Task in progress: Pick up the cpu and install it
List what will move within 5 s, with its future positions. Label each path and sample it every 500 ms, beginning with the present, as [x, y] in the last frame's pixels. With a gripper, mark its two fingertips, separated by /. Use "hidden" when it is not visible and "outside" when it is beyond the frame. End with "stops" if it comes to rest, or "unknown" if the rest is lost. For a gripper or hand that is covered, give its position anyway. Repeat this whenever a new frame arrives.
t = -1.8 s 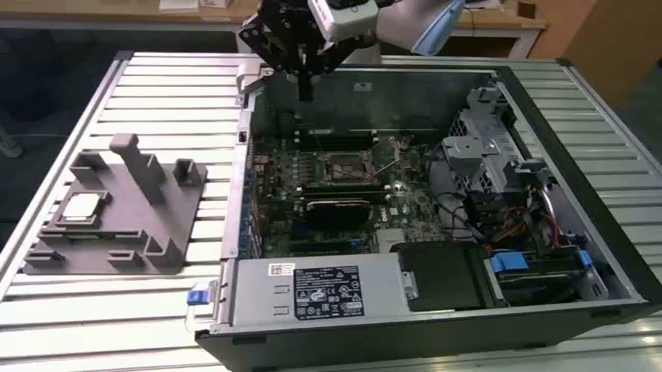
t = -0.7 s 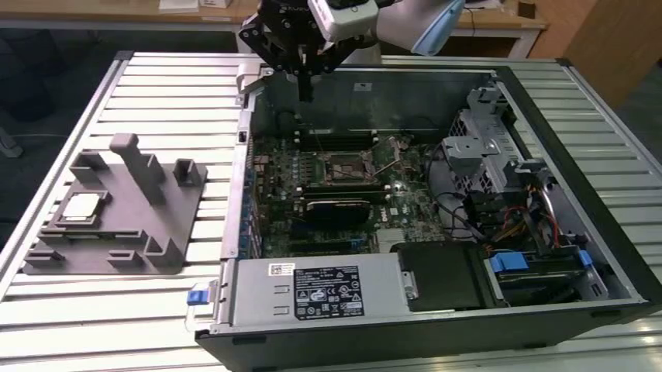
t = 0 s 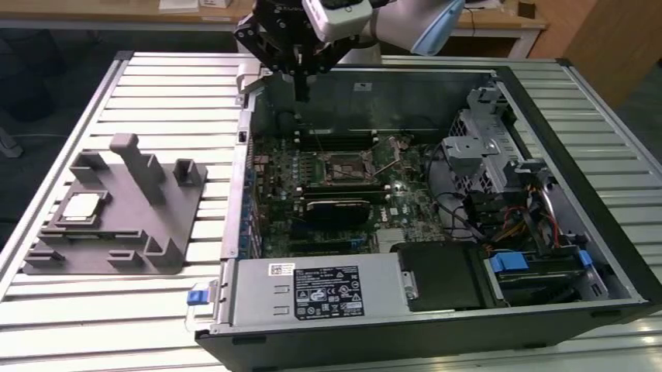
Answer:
gripper: [301, 97]/[301, 97] [297, 97]/[296, 97] [293, 96]/[292, 96] [288, 95]/[287, 95] [282, 94]/[282, 94] [276, 92]/[276, 92] [268, 91]/[268, 91] [256, 91]/[255, 91] [247, 91]/[247, 91] [241, 92]/[240, 92] [235, 93]/[235, 93]

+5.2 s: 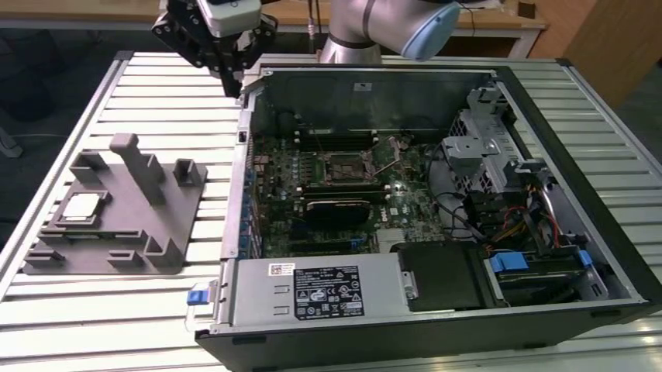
gripper: [233, 93]/[233, 93] [227, 94]/[226, 94] [219, 94]/[219, 94] [211, 95]/[211, 95] [203, 95]/[203, 95] [196, 96]/[195, 96] [188, 97]/[187, 97] [179, 98]/[179, 98] [171, 99]/[170, 99] [163, 100]/[163, 100] [156, 101]/[155, 101]

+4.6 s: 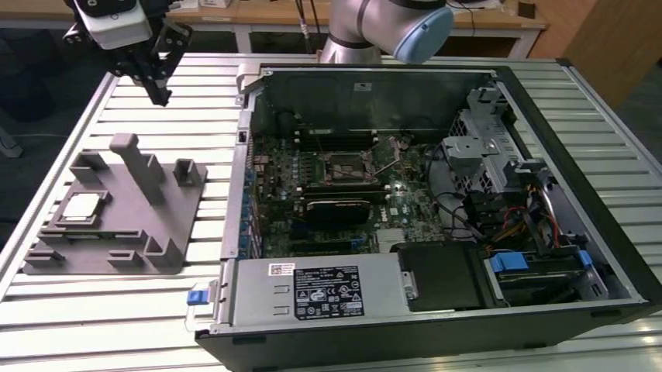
gripper: [162, 100]/[161, 100] [154, 101]/[153, 101] [146, 103]/[145, 103] [137, 104]/[136, 104] [129, 106]/[129, 106] [123, 108]/[122, 108] [117, 112]/[116, 112] [110, 117]/[109, 117] [102, 123]/[101, 123] [94, 127]/[94, 127] [89, 131]/[88, 131]

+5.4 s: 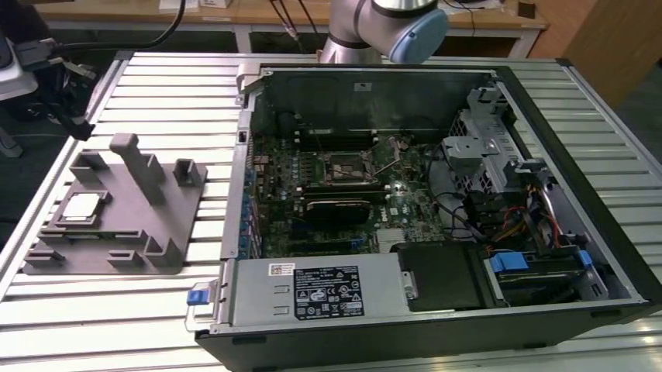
gripper: [85, 134]/[84, 134] [81, 138]/[81, 138] [79, 143]/[78, 143] [77, 149]/[76, 149] [76, 154]/[76, 154] [77, 157]/[76, 157] [76, 157]/[76, 157] [76, 157]/[76, 157] [76, 159]/[76, 159] [75, 161]/[75, 161] [72, 163]/[71, 163]

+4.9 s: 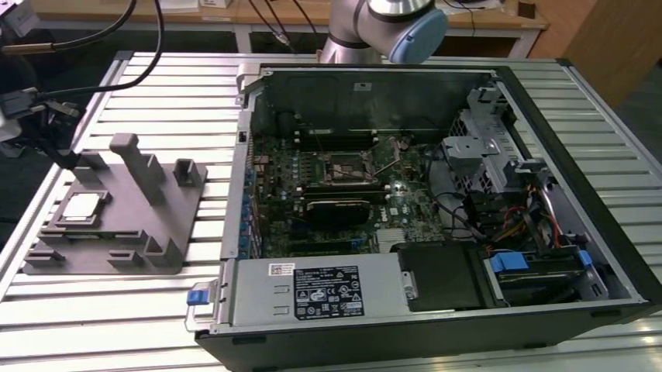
gripper: [72, 163]/[72, 163] [69, 165]/[69, 165] [68, 168]/[67, 168] [68, 173]/[67, 173] [69, 177]/[68, 177] [69, 181]/[68, 181] [69, 185]/[68, 185] [70, 189]/[69, 189] [71, 192]/[70, 192] stops

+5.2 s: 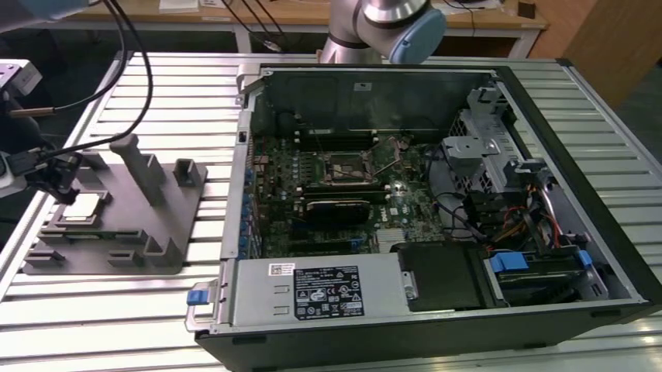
gripper: [72, 198]/[71, 198] [72, 201]/[71, 201] [72, 202]/[72, 202] [74, 203]/[74, 203] [77, 203]/[76, 203] [79, 204]/[78, 204] [80, 204]/[80, 204] [80, 204]/[80, 204] [83, 204]/[77, 204] [91, 204]/[68, 203] [95, 203]/[63, 203]

